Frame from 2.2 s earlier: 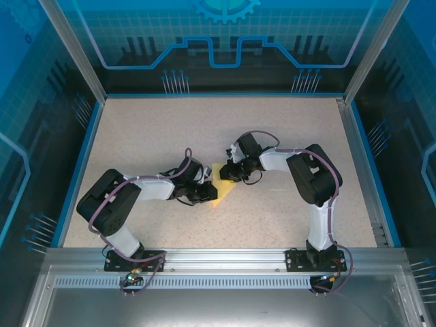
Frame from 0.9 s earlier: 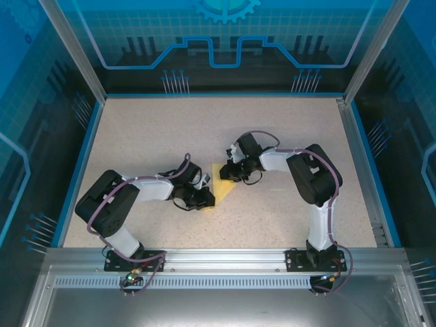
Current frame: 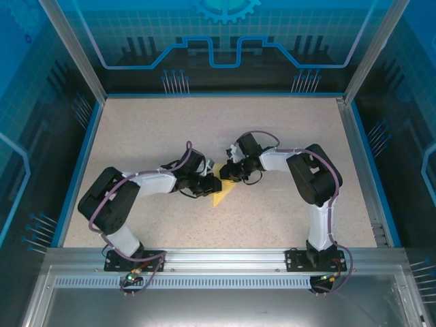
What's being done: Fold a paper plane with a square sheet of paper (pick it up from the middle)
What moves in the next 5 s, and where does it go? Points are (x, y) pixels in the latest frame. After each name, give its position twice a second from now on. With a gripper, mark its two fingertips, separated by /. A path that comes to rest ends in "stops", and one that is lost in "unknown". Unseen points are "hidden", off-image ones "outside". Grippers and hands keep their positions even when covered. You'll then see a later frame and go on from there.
robot's left gripper: (219, 191)/(222, 190) (216, 197)/(217, 197) (216, 197)/(217, 197) (216, 197)/(216, 197) (214, 199)/(215, 199) (208, 188)/(215, 187) (205, 187)/(214, 186) stops
robot's right gripper: (220, 179)/(222, 180) (219, 179)/(222, 180) (216, 178)/(219, 179) (221, 167)/(224, 168) (229, 157)/(235, 158) (240, 178)/(248, 180) (234, 182)/(242, 185) (229, 184)/(237, 187) (228, 185)/(235, 188) (228, 184)/(235, 187) (226, 182)/(233, 186)

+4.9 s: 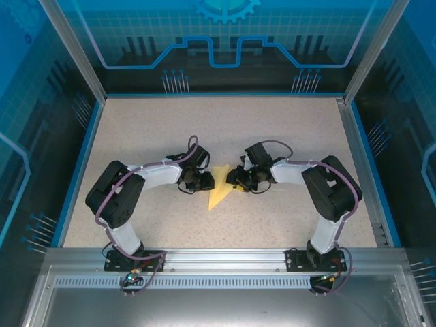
yellow paper sheet: (220, 183) (219, 183) (219, 183) (219, 183) (218, 182) (233, 168) (232, 177) (230, 186) (230, 191) stops
robot's left gripper: (207, 188)/(211, 188) (207, 188)/(211, 188) (207, 188)/(211, 188) (206, 188)/(211, 188) (206, 188)/(211, 187) (188, 176)/(197, 174) (166, 179)/(179, 174) (160, 182)/(174, 176) (160, 185)/(175, 178) (171, 185)/(186, 179) (176, 187)/(191, 181)
robot's right gripper: (227, 183)/(234, 187) (223, 179)/(231, 183) (219, 178)/(226, 182) (219, 180)/(223, 182) (218, 181)/(219, 181) (232, 167)/(233, 167) (246, 175)/(247, 174) (227, 191)/(234, 187) (214, 190)/(235, 182) (226, 182)/(245, 180) (228, 179)/(246, 177)

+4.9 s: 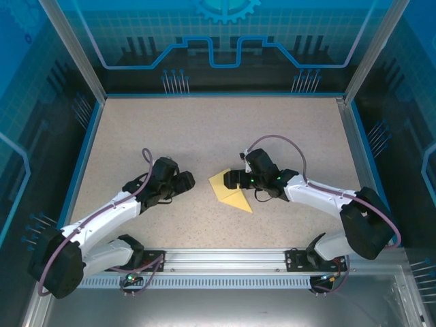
robot's left gripper: (175, 186)/(190, 180) (176, 183)/(191, 176) (179, 183)/(194, 176) (188, 182)/(202, 175) (190, 184)/(204, 177) (191, 185)/(205, 179) (191, 185)/(205, 179) (192, 185)/(206, 179) (195, 183)/(208, 177) (198, 185)/(211, 178) (204, 187)/(218, 181)
robot's right gripper: (227, 179)/(245, 177) (224, 181)/(241, 178) (238, 183)/(251, 180) (239, 190)/(242, 189) (233, 190)/(243, 188) (231, 181)/(235, 182) (234, 180)/(237, 181) (241, 181)/(252, 183) (234, 191)/(237, 191) (232, 195)/(234, 195) (238, 196)/(241, 197)

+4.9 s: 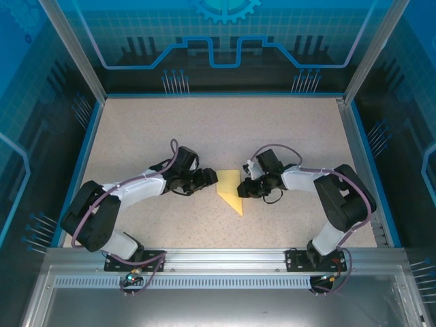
yellow paper sheet: (230, 189) (231, 188) (231, 187) (232, 185) (232, 184) (232, 184) (233, 186) (233, 186) (229, 187) (225, 188) (220, 189)
robot's left gripper: (202, 187)/(215, 181) (212, 191)/(224, 185) (223, 191)/(228, 188) (228, 185)/(228, 185) (229, 183)/(229, 183) (229, 184)/(229, 184) (229, 183)/(229, 183) (228, 184)/(229, 184) (228, 184)/(228, 184) (219, 183)/(228, 180) (200, 176)/(213, 170)
robot's right gripper: (237, 195)/(240, 195) (238, 196)/(241, 196) (238, 196)/(241, 196) (240, 192)/(247, 192) (235, 209)/(243, 201) (232, 205)/(237, 197) (233, 200)/(238, 193) (233, 197)/(239, 190) (235, 195)/(238, 192) (235, 193)/(235, 193) (228, 194)/(228, 194)

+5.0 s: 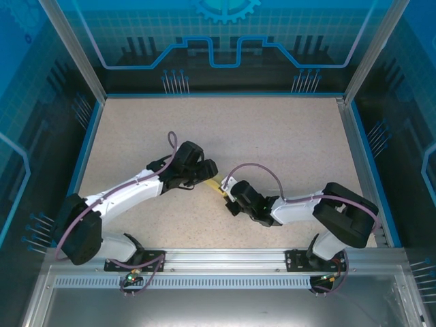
robot's left gripper: (200, 176)/(213, 170) (196, 181)/(210, 174) (204, 181)/(216, 174) (215, 184)/(225, 177) (221, 182)/(230, 175) (222, 183)/(232, 176) (222, 186)/(232, 178) stops
robot's right gripper: (228, 194)/(228, 194) (228, 197)/(228, 197) (227, 197)/(227, 197) (228, 198)/(229, 198) (227, 198)/(228, 198) (226, 197)/(227, 197) (225, 196)/(228, 197) (228, 199)/(233, 199) (230, 198)/(232, 198) (231, 206)/(233, 206) (231, 204)/(233, 204)

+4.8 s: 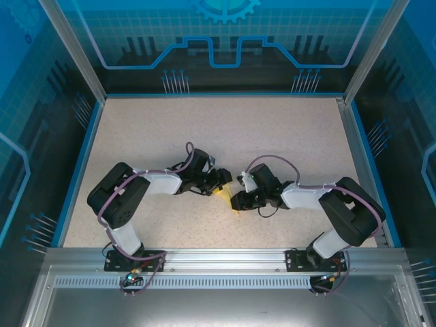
robot's left gripper: (222, 188)/(231, 181) (222, 188)/(232, 181) (222, 188)/(232, 181) (222, 188)/(232, 181) (223, 188)/(233, 181) (223, 187)/(233, 180) (223, 187)/(234, 180) (224, 179)/(235, 172) (222, 181)/(233, 175) (223, 184)/(234, 177) (225, 185)/(235, 178)

